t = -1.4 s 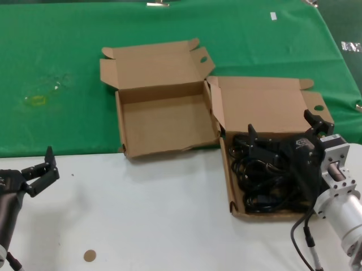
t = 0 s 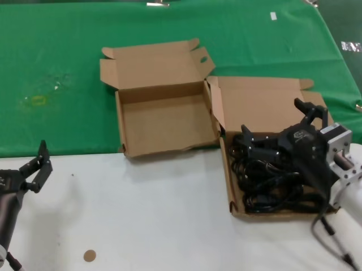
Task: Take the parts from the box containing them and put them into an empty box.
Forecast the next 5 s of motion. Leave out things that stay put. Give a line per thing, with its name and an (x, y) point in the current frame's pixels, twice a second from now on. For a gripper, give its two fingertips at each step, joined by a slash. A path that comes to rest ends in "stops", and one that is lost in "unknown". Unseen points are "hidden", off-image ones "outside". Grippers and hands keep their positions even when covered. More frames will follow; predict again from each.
coiled black power cord: (277, 172) (277, 172) (277, 172) (277, 172) (277, 172) (277, 172) (277, 172) (242, 151) (206, 129) (171, 108) (164, 103)
robot's left gripper: outside/(46, 144) (9, 142)/(34, 141) (16, 141)/(27, 140) (19, 140)/(24, 140) stops
robot's right gripper: (246, 129)/(296, 103) (257, 153)/(285, 104) (288, 174)/(285, 115) (307, 193)/(290, 138) (305, 191)/(289, 144) (298, 187)/(287, 156) (294, 178)/(289, 163) (276, 149)/(274, 142) (219, 124)/(218, 116) (179, 115)/(178, 108) (171, 111)/(169, 104)

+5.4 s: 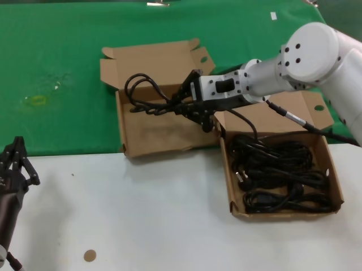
coiled black power cord: (166, 103) (166, 119) (160, 125) stops
robot's left gripper: (19, 140)/(24, 140) (19, 140)/(24, 140) (19, 140)/(24, 140) (19, 140)/(24, 140) (16, 141)/(27, 140) (3, 144)/(38, 142) outside/(46, 144) outside/(50, 147) stops
robot's right gripper: (173, 109)/(172, 103) (173, 109)/(171, 99) (176, 111)/(172, 88) (180, 116)/(174, 71) (170, 122)/(169, 69) (158, 124)/(173, 70) (166, 120)/(196, 73) (193, 118)/(236, 83) (235, 123)/(287, 103) (253, 127)/(306, 113) (253, 127)/(306, 113)

